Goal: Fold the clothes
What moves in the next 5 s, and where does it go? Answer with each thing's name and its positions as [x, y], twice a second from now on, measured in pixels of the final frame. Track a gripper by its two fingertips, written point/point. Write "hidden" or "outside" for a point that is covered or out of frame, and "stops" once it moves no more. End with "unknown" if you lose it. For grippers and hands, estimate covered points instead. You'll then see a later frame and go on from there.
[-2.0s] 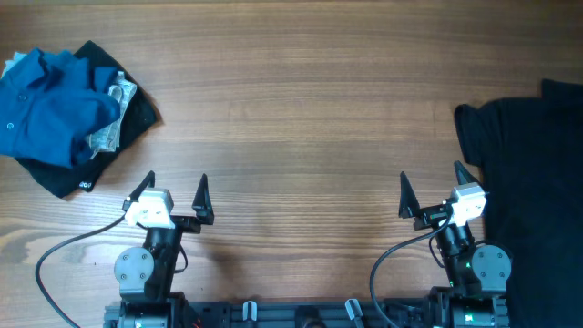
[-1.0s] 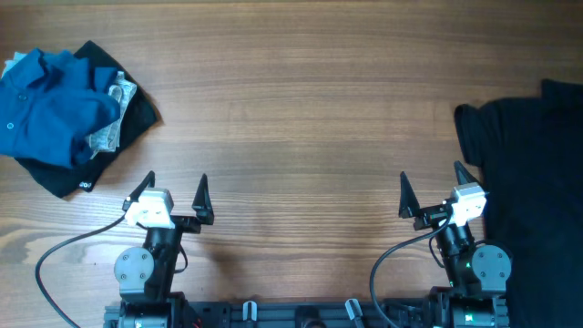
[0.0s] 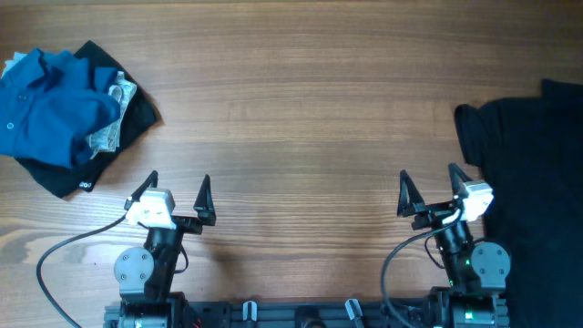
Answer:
black t-shirt: [541, 202] [541, 202] [541, 202] [532, 196] [497, 173] [367, 161] [367, 163] [368, 163] [358, 161] [276, 155] [287, 149]
robot's left gripper: [159, 171]/[206, 176] [127, 157]/[183, 157] [150, 135]/[198, 128] [165, 136]/[210, 131] [163, 130]/[209, 126] [148, 120]/[199, 120] [226, 120]/[266, 124] [242, 114]/[274, 117] [231, 125]/[231, 125] [146, 138]/[171, 126] [134, 122]/[169, 104]
robot's right gripper: [405, 171]/[449, 165] [405, 137]/[446, 135] [416, 94]/[454, 109] [459, 105]/[485, 124] [395, 93]/[396, 93] [256, 152]/[289, 138] [431, 103]/[461, 120] [430, 106]/[460, 121] [429, 107]/[460, 123] [427, 151]/[450, 169] [433, 118]/[433, 119]

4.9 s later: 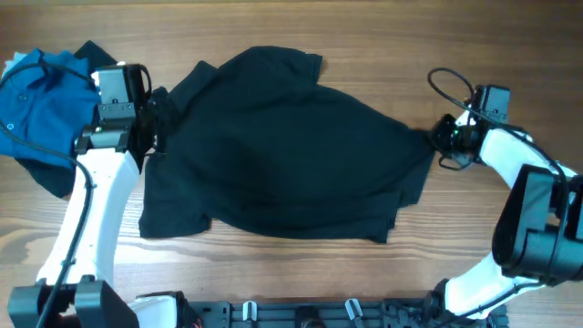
black t-shirt: [275, 154] [319, 137] [345, 127] [352, 128] [363, 132] [356, 135] [327, 137] [304, 138] stops
robot's left gripper: [133, 122]/[167, 104] [139, 120]/[176, 102] [161, 119]/[197, 108] [172, 119]/[213, 110] [192, 120]/[223, 116] [245, 132]/[249, 132] [179, 134]/[193, 128] [147, 126]/[183, 111] [152, 155]/[195, 137] [159, 201]/[193, 178] [167, 214]/[201, 190]
robot's right gripper: [435, 138]/[435, 138] [494, 34]/[518, 58] [476, 147]/[499, 169] [470, 198]/[474, 202] [495, 182]/[518, 219] [486, 127]/[510, 160] [441, 132]/[474, 156] [435, 141]/[468, 165] [431, 147]/[463, 173] [427, 183]/[449, 208] [428, 215]/[429, 216]

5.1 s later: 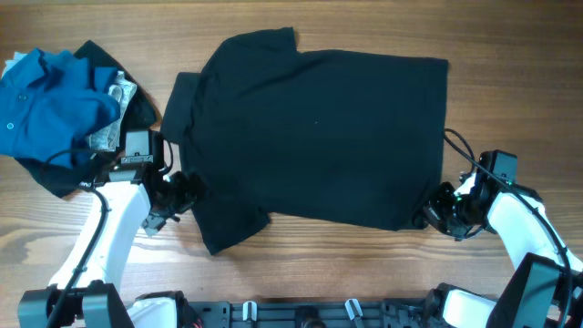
black t-shirt: [302, 137] [302, 136] [302, 135] [305, 131] [310, 120] [314, 110] stops
robot's left gripper: [168, 218]/[204, 194] [193, 249]/[225, 228] [224, 252]/[224, 252] [195, 209]/[195, 209] [196, 155]/[196, 155] [215, 125]/[215, 125] [215, 111]/[216, 111] [209, 122]/[228, 113] [241, 150]/[262, 148] [253, 123]/[253, 123] [256, 101]/[264, 100]
robot's right gripper: [422, 213]/[422, 213] [424, 198]/[424, 198] [421, 203]/[422, 203] [434, 204]/[434, 204] [440, 184]/[440, 184] [437, 151]/[437, 151] [443, 146]/[443, 146] [434, 141]/[447, 163] [427, 145]/[442, 163] stops

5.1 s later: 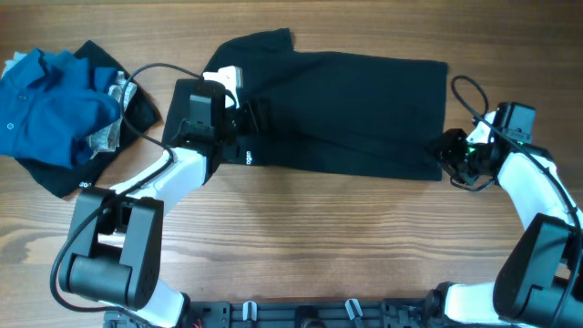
robot's left gripper: [251, 104]/[270, 102] [232, 137]/[252, 132] [222, 143]/[244, 138] stops
robot's right gripper: [427, 146]/[439, 160] [414, 165]/[426, 177] [426, 128]/[426, 129] [425, 157]/[434, 169] [438, 122]/[439, 123] [430, 148]/[444, 162] [433, 119]/[448, 129] [425, 117]/[426, 118] [433, 139]/[433, 140] [438, 165]/[438, 165] [439, 167]/[439, 167]

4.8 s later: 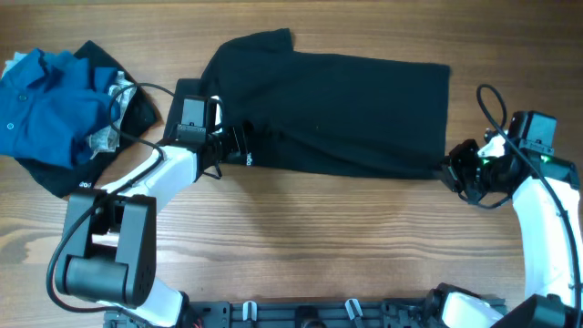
robot's left gripper: [219, 145]/[247, 138] [219, 145]/[247, 138] [218, 144]/[247, 138] [218, 144]/[247, 138] [218, 144]/[248, 138] [241, 129]/[249, 127] [262, 97]/[262, 97] [248, 131]/[248, 131] [258, 102]/[258, 102] [246, 98]/[250, 98] [221, 98]/[222, 98]
robot's right gripper: [433, 167]/[433, 167] [450, 156]/[451, 157] [450, 143]/[466, 162] [436, 152]/[436, 153] [435, 134]/[448, 146] [432, 127]/[447, 145] [432, 128]/[446, 146] [431, 129]/[446, 147] [431, 129]/[445, 148] [430, 134]/[446, 154] [430, 134]/[447, 155]

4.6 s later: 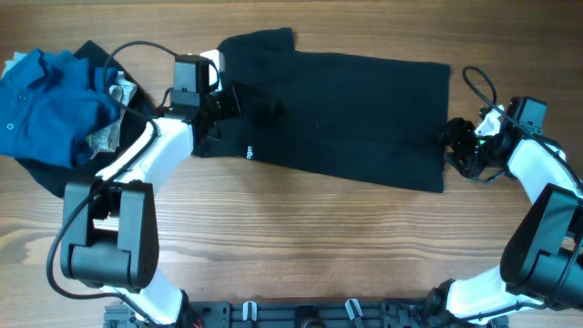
black t-shirt: [316, 110] [316, 110] [316, 110] [316, 110] [314, 112] [312, 123] [315, 142] [316, 149] stops
robot's left gripper: [233, 96]/[244, 94] [225, 96]/[225, 96] [232, 97]/[237, 95] [181, 137]/[198, 129] [190, 147]/[190, 147] [185, 156]/[185, 156] [192, 210]/[195, 209] [164, 124]/[180, 117] [251, 65]/[267, 68] [259, 73]/[259, 73] [235, 78]/[235, 78]
robot's right gripper: [430, 134]/[446, 154] [431, 135]/[447, 155] [430, 139]/[448, 159] [434, 162]/[460, 192] [429, 168]/[450, 190] [434, 192]/[434, 192] [445, 199]/[462, 215] [468, 110]/[486, 129] [458, 105]/[478, 122] [460, 113]/[481, 130] [460, 114]/[481, 132]

